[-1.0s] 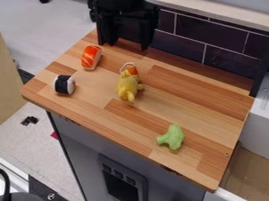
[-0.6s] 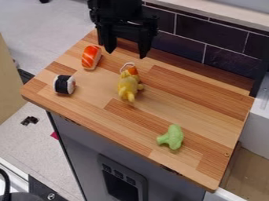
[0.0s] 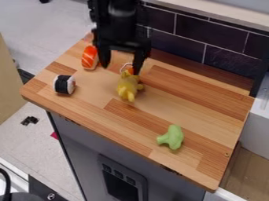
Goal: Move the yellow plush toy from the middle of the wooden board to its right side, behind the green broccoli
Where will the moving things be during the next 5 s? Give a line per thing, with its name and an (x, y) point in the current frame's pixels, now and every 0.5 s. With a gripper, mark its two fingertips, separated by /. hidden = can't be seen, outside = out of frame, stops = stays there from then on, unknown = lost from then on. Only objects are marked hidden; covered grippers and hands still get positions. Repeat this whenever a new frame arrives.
yellow plush duck toy: (129, 84) (128, 86) (125, 85) (116, 75) (130, 55) (166, 52) (199, 69) (211, 83) (211, 92) stops
black robot gripper: (105, 68)/(136, 75) (108, 83)/(138, 89) (115, 87)/(134, 91) (106, 77)/(127, 81) (119, 57)/(140, 60) (153, 55)/(176, 57) (186, 71)/(207, 74) (196, 85)/(221, 90) (194, 98)/(226, 104) (190, 89)/(226, 94) (168, 69)/(205, 73)

